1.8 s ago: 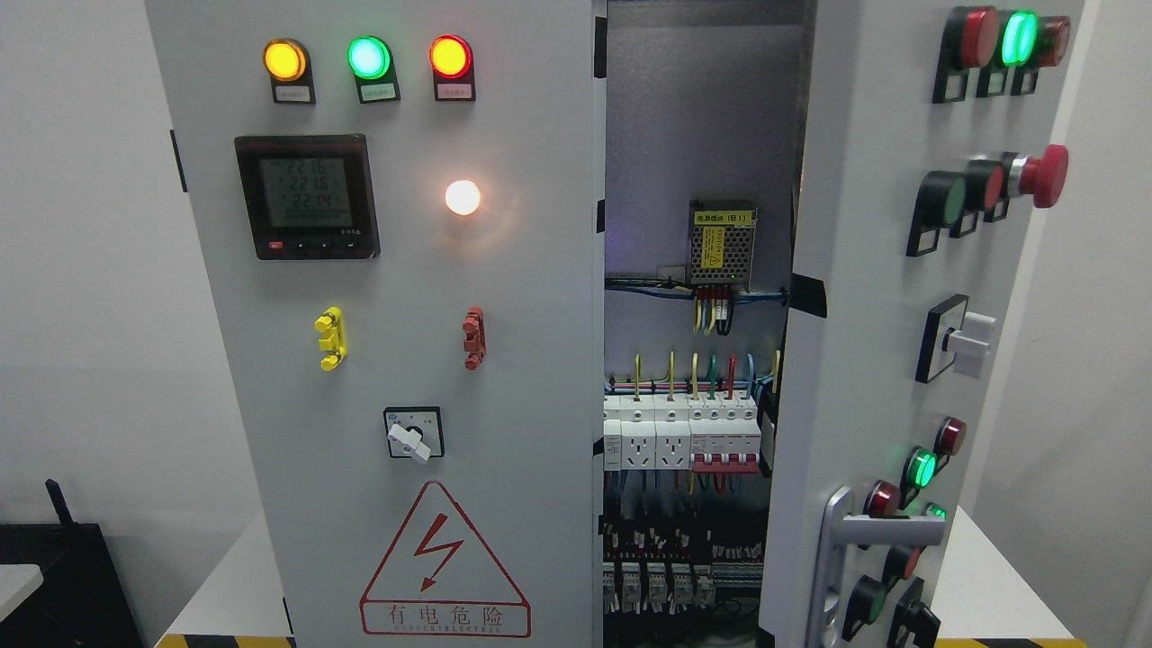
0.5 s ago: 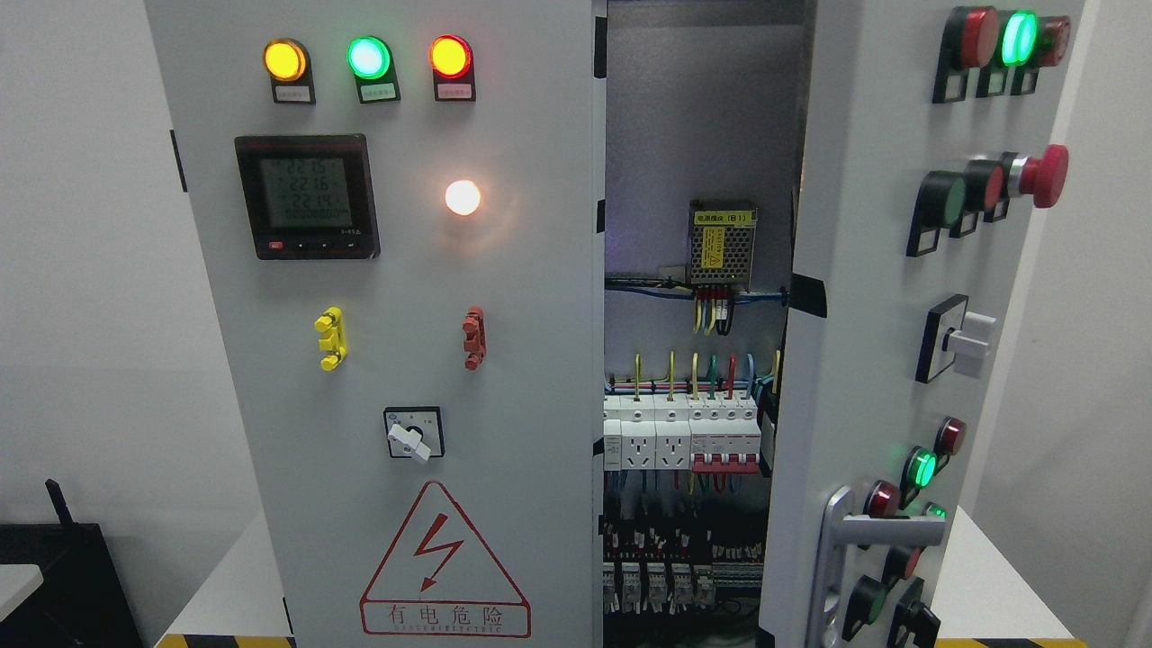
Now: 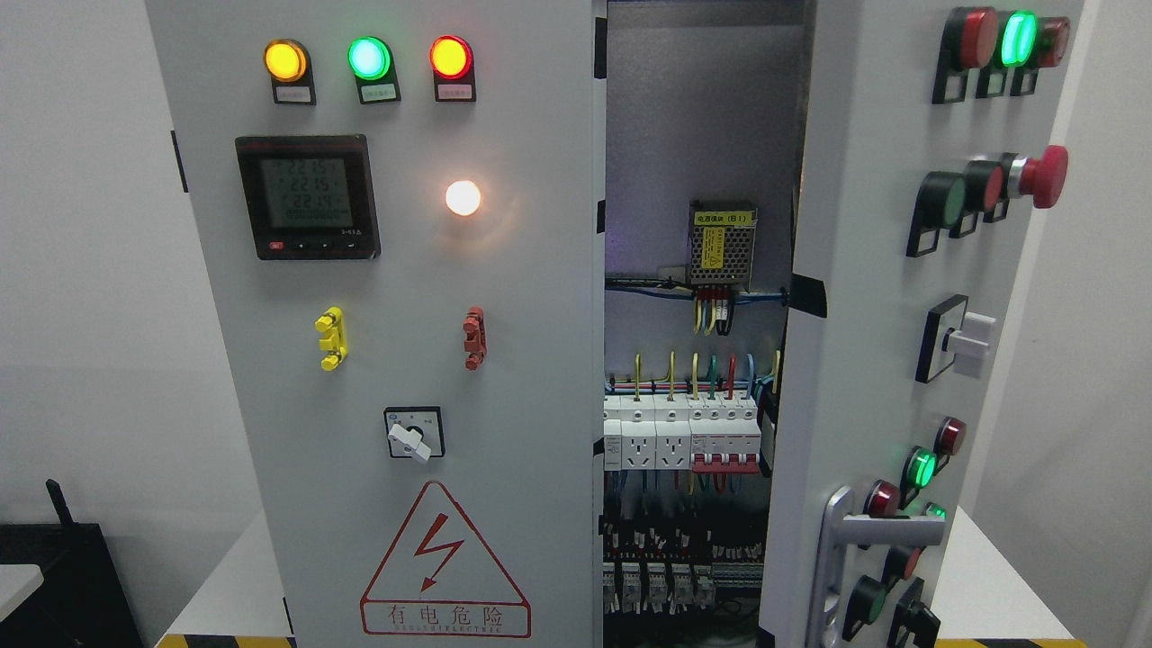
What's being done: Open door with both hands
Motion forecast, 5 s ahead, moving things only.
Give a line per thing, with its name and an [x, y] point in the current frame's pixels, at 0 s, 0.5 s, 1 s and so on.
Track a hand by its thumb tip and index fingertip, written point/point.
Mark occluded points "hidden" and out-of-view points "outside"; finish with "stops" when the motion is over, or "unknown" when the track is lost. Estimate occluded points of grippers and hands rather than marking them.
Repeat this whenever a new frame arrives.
left robot hand: outside outside outside outside outside outside [6, 496]/[110, 500] [34, 454]/[218, 461] [88, 449]/[308, 460] [175, 448]/[374, 474] [250, 382]/[441, 432]

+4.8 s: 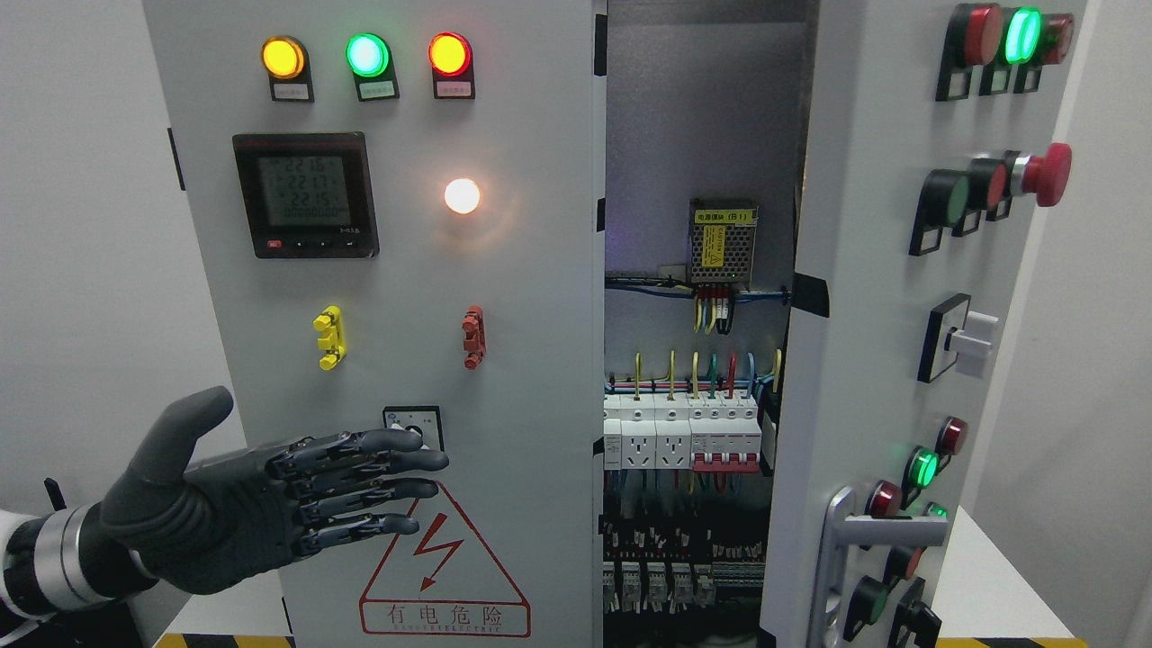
grey cabinet door with buttons and handle: [914, 333] [914, 333] [914, 333] [914, 333] [914, 333] [914, 333] [925, 333] [967, 333] [1020, 336] [1048, 342] [1058, 347]
left robot hand: [225, 396]/[419, 439] [289, 360]/[477, 420] [369, 337]/[545, 406] [471, 327]/[632, 397] [568, 299]/[727, 374] [661, 272]/[805, 348] [739, 247]/[877, 326] [800, 240]/[945, 325] [874, 255]/[1026, 346] [958, 277]/[1087, 371] [1046, 298]/[1127, 393]

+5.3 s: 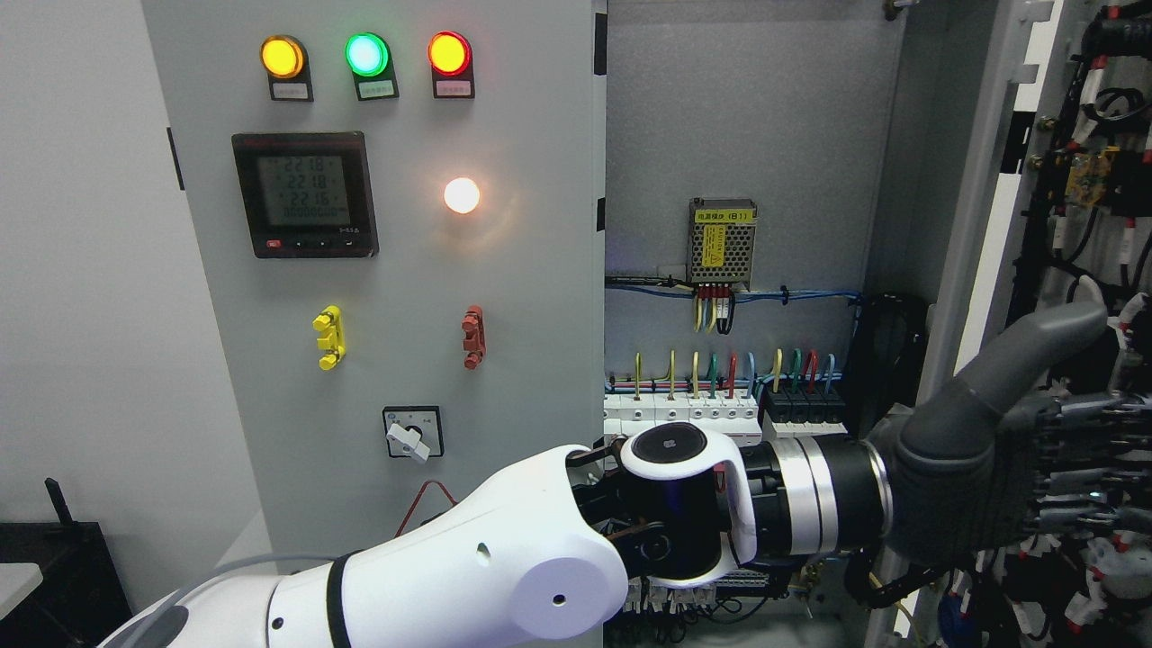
left robot hand: [1100, 311]/[1150, 407] [1150, 335]/[1150, 443] [1150, 363]/[1150, 468] [1136, 387]/[1150, 487] [1055, 369]/[1145, 453] [839, 418]/[974, 486] [576, 521]/[714, 567] outside outside outside outside

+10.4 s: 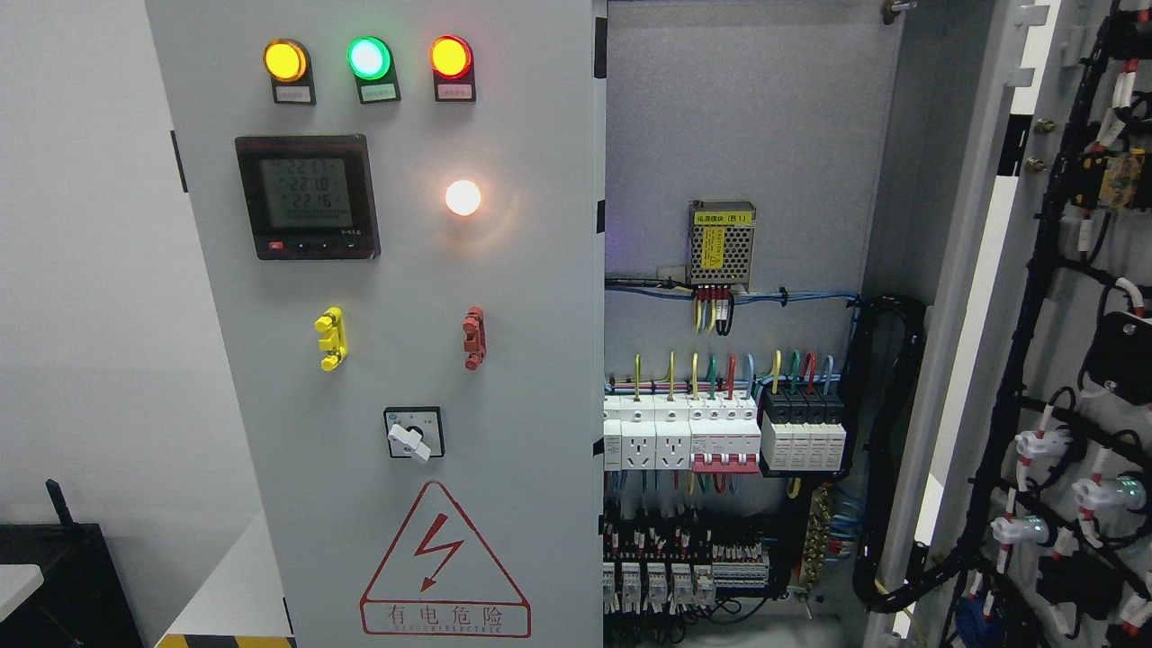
right robot hand: outside outside outside outside [733, 632]/[708, 608] [707, 605]/[682, 562] [685, 570]/[663, 530] [667, 546]/[644, 513] [650, 531]/[625, 504] [639, 524]/[614, 499] [634, 515]/[603, 492]

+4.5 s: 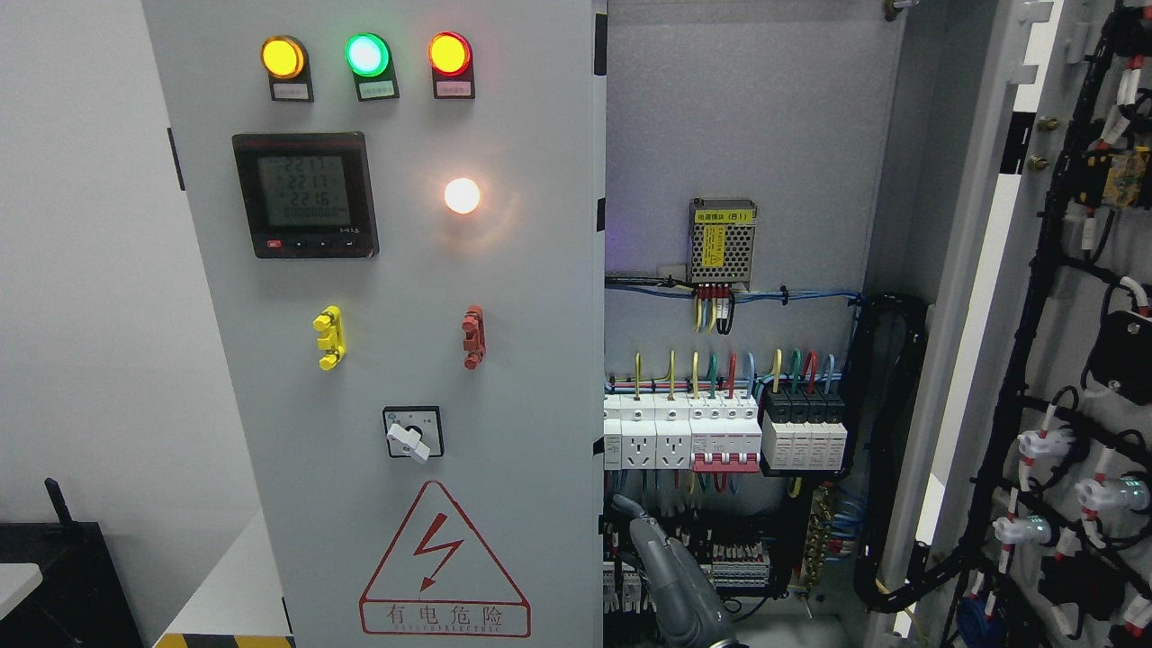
right robot hand: [639, 524]/[614, 499] [634, 515]/[603, 491] [630, 508]/[598, 486] [630, 504]/[597, 483] [631, 499]/[596, 480] [633, 495]/[597, 475] [628, 493]/[592, 473] stops

